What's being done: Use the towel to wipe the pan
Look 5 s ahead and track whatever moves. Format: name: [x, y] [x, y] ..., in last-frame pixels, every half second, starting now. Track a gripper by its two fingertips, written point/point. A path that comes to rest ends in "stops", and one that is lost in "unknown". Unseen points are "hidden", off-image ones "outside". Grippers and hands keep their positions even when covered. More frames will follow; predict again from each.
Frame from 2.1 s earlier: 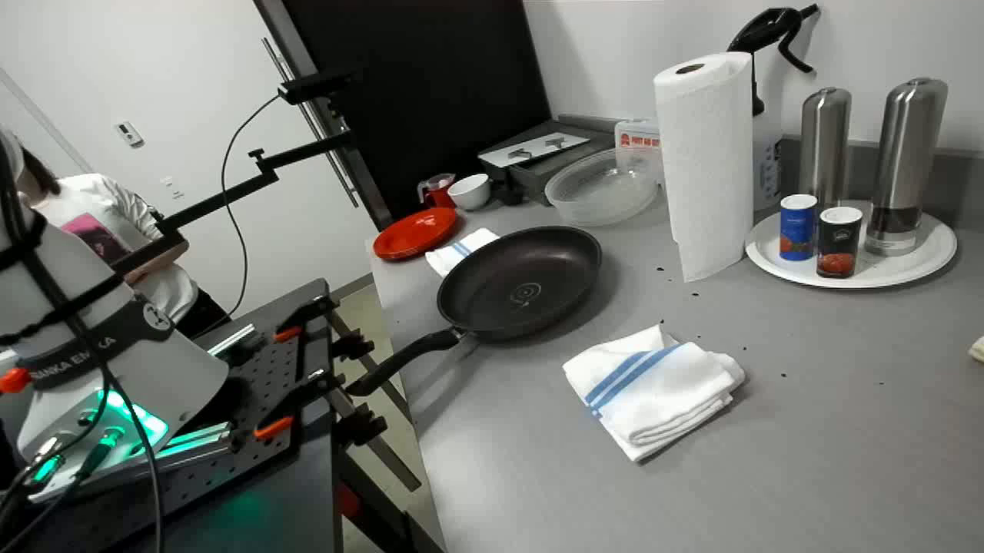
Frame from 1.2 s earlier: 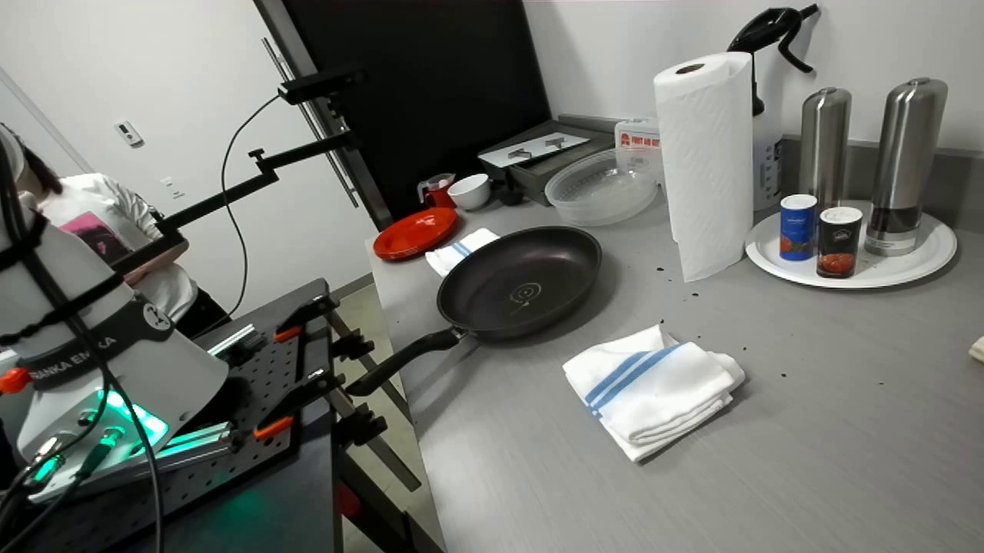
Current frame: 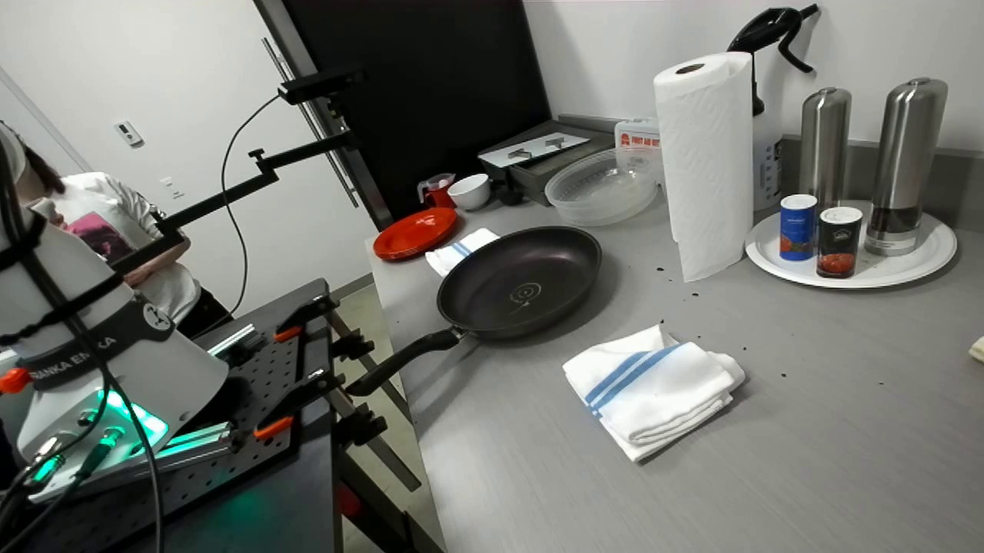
gripper: outside [328, 22]/[316, 22] [392, 73]/[385, 66] [439, 109]/[435, 97] [478, 155]/[477, 138] [497, 201]/[499, 177] [529, 235]/[531, 206] [550, 283]/[555, 246] [580, 323]/[587, 280] [605, 363]/[611, 315] [604, 389]/[612, 339]

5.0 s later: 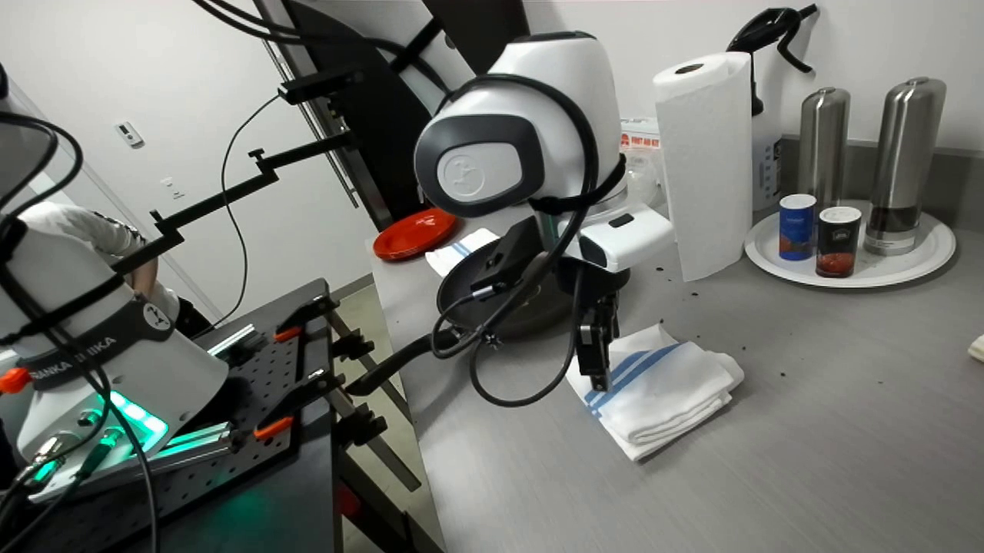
white towel with blue stripes: [653, 390] [653, 390] [653, 390] [653, 390] [653, 390] [653, 390] [664, 393] [677, 396] [682, 395] [681, 391] [667, 362]
gripper: [604, 389]/[612, 339] [606, 394]/[614, 345] [607, 393]/[615, 344] [606, 392]/[614, 343] [606, 391]/[613, 343] [604, 388]/[611, 343] [624, 399]/[632, 358] [640, 392]/[644, 377] [642, 390]/[644, 383] [640, 389]/[642, 382] [637, 358]/[638, 351]

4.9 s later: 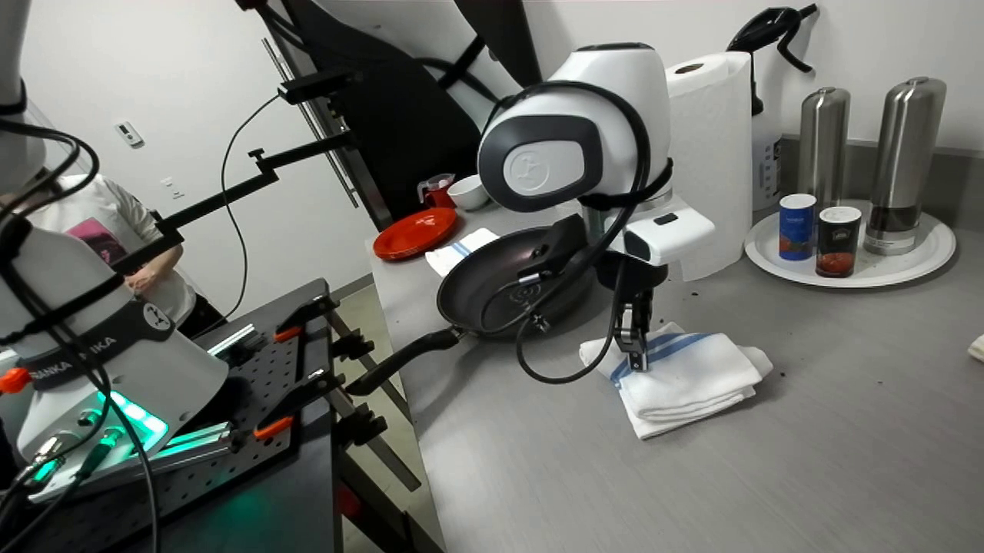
white towel with blue stripes: [676, 376] [642, 323] [575, 291] [546, 279] [542, 280] [539, 281] [554, 277] [569, 276] [572, 278] [568, 282] [557, 285]
gripper: [639, 370]/[640, 363] [612, 321]/[612, 315] [547, 286]/[547, 281] [506, 279]/[506, 275] [502, 291]/[501, 287] [514, 296]/[514, 292] [538, 293]/[537, 290] [554, 297]/[553, 294] [557, 304]/[557, 301] [556, 308]/[556, 305] [544, 307]/[544, 304]

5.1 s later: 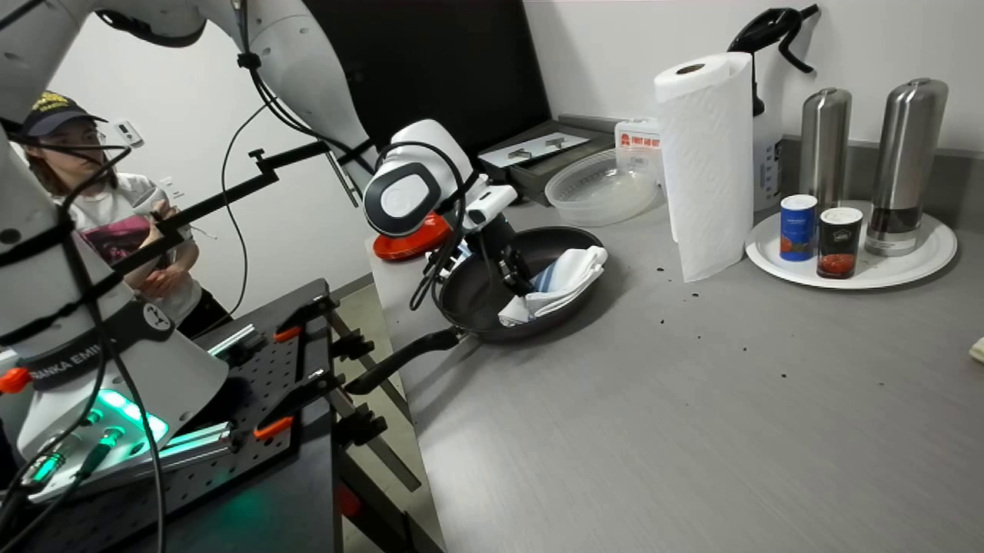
white towel with blue stripes: [555, 286] [531, 287] [507, 289] [491, 291] [484, 292] [481, 292] [477, 288] [488, 273] [549, 269] [612, 285] [672, 312]
gripper: [541, 306]/[541, 303] [515, 300]/[515, 296] [489, 300]/[489, 296] [471, 301]/[472, 297] [464, 301]/[465, 297] [461, 296]/[461, 292] [456, 287]/[456, 283] [469, 270]/[468, 266] [525, 274]/[524, 269] [580, 285]/[580, 279] [636, 306]/[636, 299]

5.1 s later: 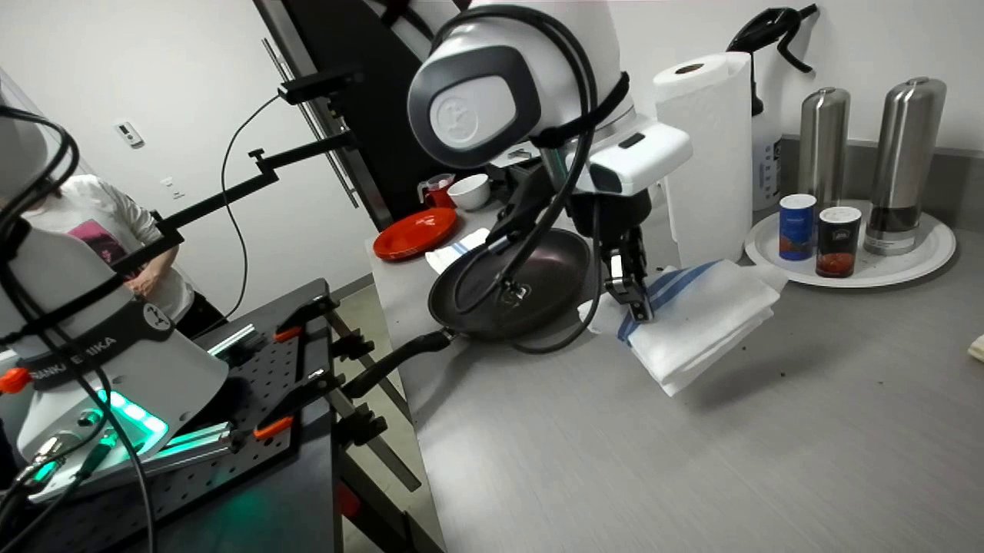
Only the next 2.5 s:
white towel with blue stripes: [687, 320] [689, 384] [672, 389] [655, 393] stops
gripper: [646, 321]/[646, 313] [645, 380]/[647, 372] [629, 381]/[631, 373] [614, 378]/[618, 365] [605, 390]/[616, 350] [601, 390]/[615, 341]

